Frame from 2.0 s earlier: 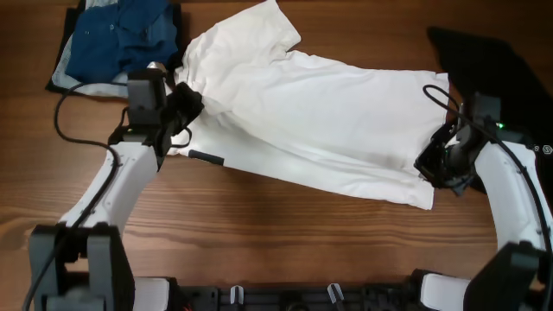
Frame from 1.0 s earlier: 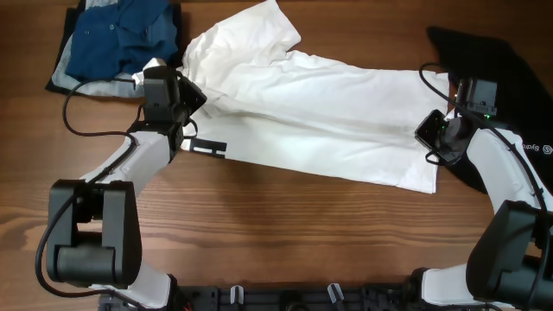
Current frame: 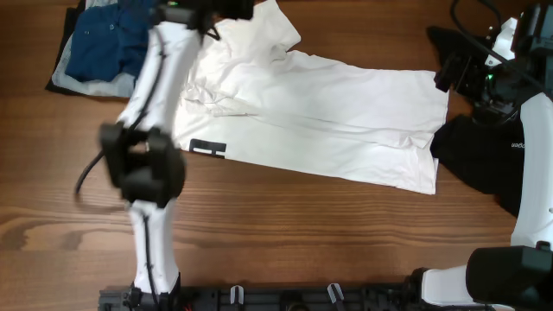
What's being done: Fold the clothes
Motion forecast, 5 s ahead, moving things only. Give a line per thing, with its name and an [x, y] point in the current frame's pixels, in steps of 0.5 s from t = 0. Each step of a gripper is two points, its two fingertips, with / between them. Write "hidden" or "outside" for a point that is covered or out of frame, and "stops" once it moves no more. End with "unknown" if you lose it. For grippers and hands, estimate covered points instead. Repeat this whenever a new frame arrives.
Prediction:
robot's left gripper: outside [249, 11]/[282, 22] [245, 29]/[277, 39] [227, 56]/[261, 63] [257, 5]/[291, 14] [276, 30]/[283, 33] outside outside outside outside [206, 8]/[206, 8]
robot's right gripper: [438, 78]/[482, 97] [437, 79]/[480, 98] [435, 79]/[479, 98] [434, 80]/[478, 99] [433, 78]/[476, 96] [433, 78]/[476, 96] [436, 57]/[477, 74] [408, 71]/[437, 82] [419, 69]/[447, 78] [428, 76]/[429, 76] [452, 80]/[452, 80]

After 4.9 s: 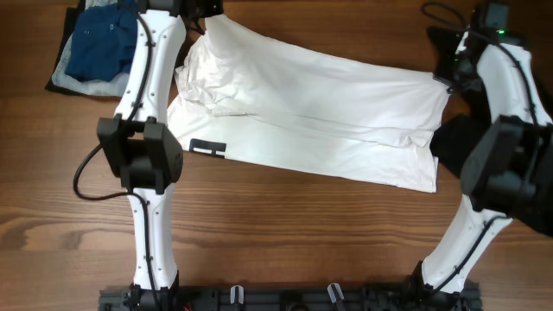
white T-shirt with black print: [299, 110] [298, 131] [297, 136] [295, 136] [293, 136] [292, 136] [294, 133] [296, 127] [282, 126] [266, 127] [260, 126]
robot's left gripper: [209, 0]/[209, 0] [196, 59]/[196, 59] [183, 102]/[184, 102] [161, 103]/[201, 99] [146, 92]/[186, 83] [152, 96]/[191, 84] stops
robot's right gripper: [447, 78]/[447, 78] [440, 114]/[440, 114] [428, 134]/[429, 134] [411, 124]/[440, 140] [404, 152]/[434, 167] [406, 153]/[438, 168] [415, 158]/[416, 158] [431, 123]/[432, 124] [382, 114]/[383, 115] [325, 112]/[326, 112] [284, 112]/[304, 113]

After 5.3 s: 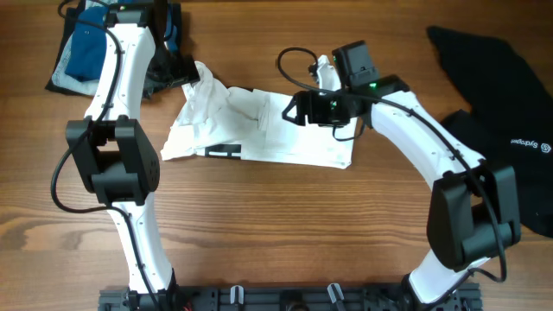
white T-shirt with black print: [259, 126] [259, 126] [259, 126] [259, 126] [264, 122] [293, 130] [300, 128] [299, 122] stops
robot's left gripper: [152, 97]/[191, 85] [183, 102]/[216, 106] [193, 110]/[210, 112] [200, 115]/[201, 115] [217, 102]/[217, 102] [299, 112]/[300, 112] [322, 107]/[323, 107] [309, 99]/[343, 101] [209, 44]/[242, 30] [174, 57]/[210, 39] [173, 57]/[208, 39]
robot's right gripper: [286, 115]/[311, 117] [352, 113]/[382, 121] [354, 114]/[383, 122] [347, 122]/[347, 122] [338, 133]/[338, 133] [337, 133]/[337, 133] [335, 132]/[336, 132] [351, 123]/[352, 123] [308, 119]/[329, 113] [298, 124]/[317, 116] [311, 129]/[311, 129]

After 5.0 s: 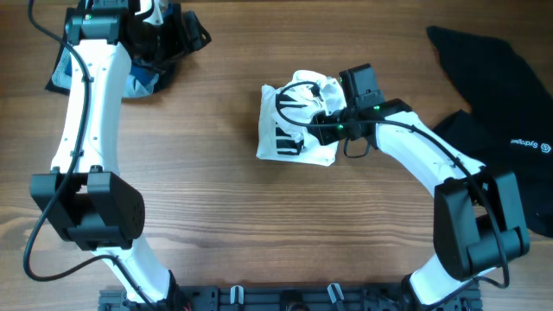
white T-shirt with black print: [300, 120] [300, 120] [300, 120] [304, 123] [315, 132] [318, 135] [318, 135] [320, 139] [325, 147] stops
robot's left gripper: [173, 57]/[208, 39] [173, 57]/[208, 39] [172, 57]/[208, 39] [172, 57]/[207, 39] [171, 57]/[207, 39] [167, 57]/[204, 39] [162, 57]/[199, 39] [162, 58]/[199, 40] [166, 63]/[204, 49] [297, 113]/[325, 136] [277, 119]/[302, 144]
robot's right gripper: [310, 128]/[312, 128] [341, 163]/[341, 163] [322, 101]/[346, 102] [318, 118]/[323, 118] [338, 134]/[361, 139] [300, 119]/[326, 110] [303, 135]/[311, 131] [339, 176]/[339, 176] [331, 130]/[368, 139] [392, 106]/[425, 123] [392, 107]/[425, 123]

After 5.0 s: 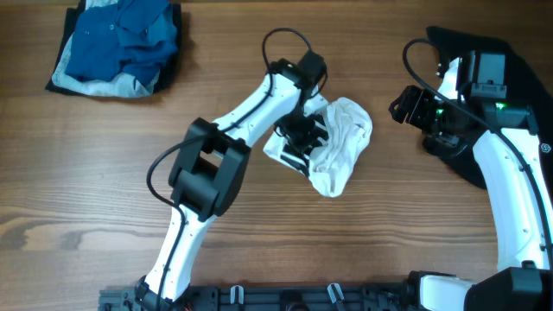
white T-shirt with black print: [322, 144] [274, 91] [262, 88] [251, 79] [223, 56] [196, 33] [177, 17] hidden hidden [119, 36] [118, 36]
robot's left gripper: [277, 119]/[302, 144] [214, 67]/[245, 88] [274, 65]/[305, 89] [265, 82]/[294, 99] [275, 93]/[279, 95] [243, 50]/[244, 50] outside [80, 0]/[82, 1] [68, 10]/[70, 10] [91, 3]/[122, 2] outside

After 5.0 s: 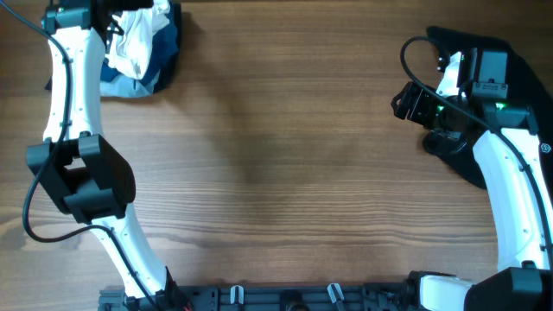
robot's left gripper: outside [124, 24]/[161, 23] [116, 18]/[155, 16] outside outside outside outside outside outside outside [97, 129]/[154, 131]
robot's right gripper: [395, 101]/[428, 115] [395, 102]/[428, 116] [395, 95]/[433, 109] [458, 53]/[519, 63] [482, 81]/outside [418, 106]/[474, 103] [395, 160]/[441, 157] stops

